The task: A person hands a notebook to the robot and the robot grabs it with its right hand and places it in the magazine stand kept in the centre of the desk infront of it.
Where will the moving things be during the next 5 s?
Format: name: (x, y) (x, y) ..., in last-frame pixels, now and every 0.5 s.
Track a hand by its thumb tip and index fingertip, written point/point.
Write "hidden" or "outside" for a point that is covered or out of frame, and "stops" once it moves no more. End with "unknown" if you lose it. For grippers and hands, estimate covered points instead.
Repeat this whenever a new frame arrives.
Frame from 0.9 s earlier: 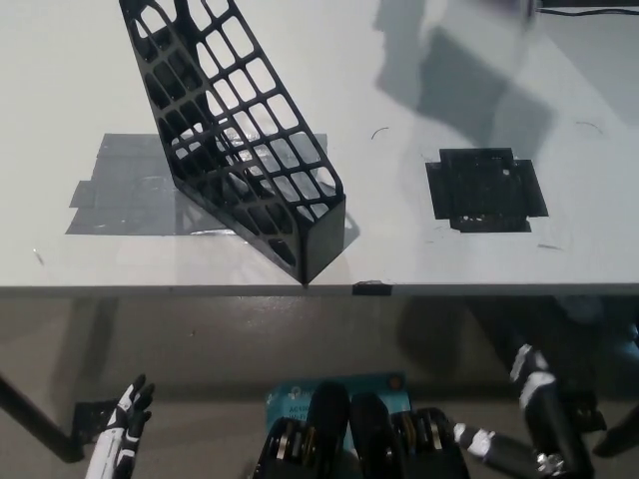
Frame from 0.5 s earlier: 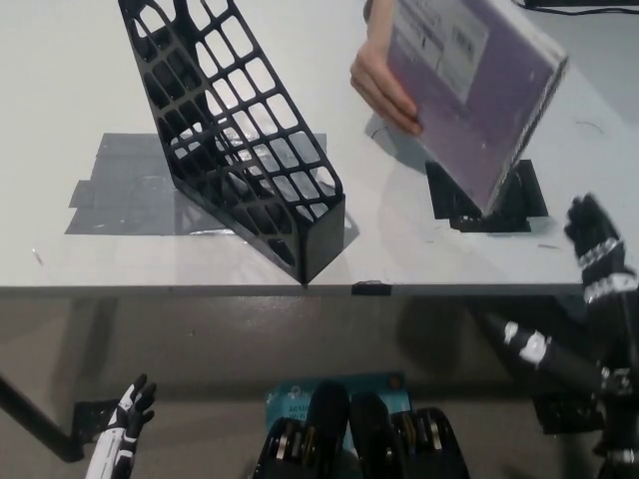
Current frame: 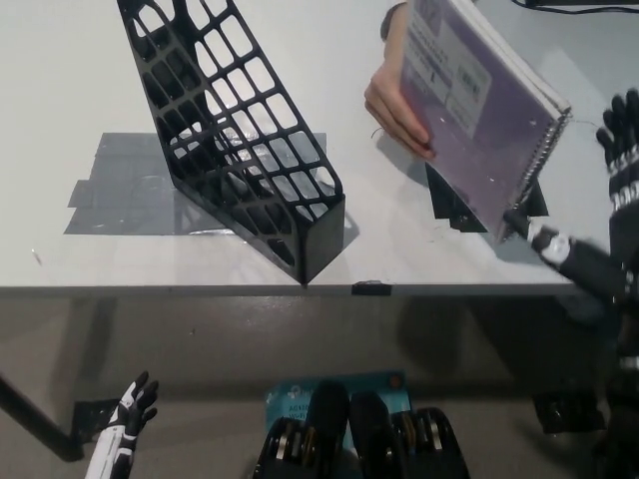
purple spiral notebook: (477, 105) (511, 95) (471, 75) (476, 65) (463, 62) (442, 68) (419, 77) (457, 53) (444, 19) (367, 18) (310, 35)
left robot hand: (136, 411)/(146, 372) (137, 403)/(147, 365) (137, 395)/(148, 357) (138, 391)/(149, 353) (138, 384)/(149, 344) (139, 377)/(149, 336) (139, 369)/(149, 328) (139, 367)/(149, 326) (138, 362)/(148, 321) stops
right robot hand: (505, 216)/(633, 91) (477, 149)/(597, 33) (441, 103)/(549, 4) (428, 88)/(524, 20) (422, 76)/(505, 20) (416, 73)/(487, 26) (421, 69)/(486, 31) (480, 20)/(543, 5) outside outside (375, 0)/(436, 0)
human hand: (434, 80)/(430, 140) (454, 75)/(451, 133) (428, 47)/(426, 103) (419, 34)/(416, 90) (408, 30)/(406, 85) (379, 41)/(376, 95) (329, 65)/(318, 115) outside outside outside outside

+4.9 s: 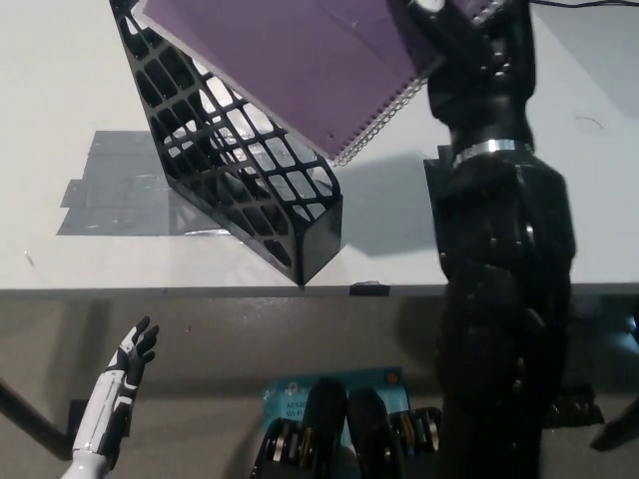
purple spiral notebook: (315, 33) (290, 42) (315, 32) (315, 29) (312, 27) (303, 31) (302, 40) (286, 56) (262, 75) (229, 109) (213, 120)
left robot hand: (138, 359)/(148, 317) (138, 359)/(148, 317) (138, 359)/(148, 317) (140, 361)/(149, 318) (142, 362)/(151, 319) (143, 362)/(152, 319) (144, 360)/(153, 317) (144, 356)/(152, 313) (145, 352)/(154, 308) (146, 350)/(156, 306) (147, 341)/(158, 297)
right robot hand: (384, 0)/(444, 0) (339, 0)/(401, 0) (367, 0)/(424, 0) (367, 0)/(427, 0) (363, 0)/(426, 0) (347, 0)/(411, 0) (334, 0)/(401, 0) (296, 8)/(369, 6) (260, 40)/(334, 22) (233, 80)/(327, 12) (229, 51)/(342, 0)

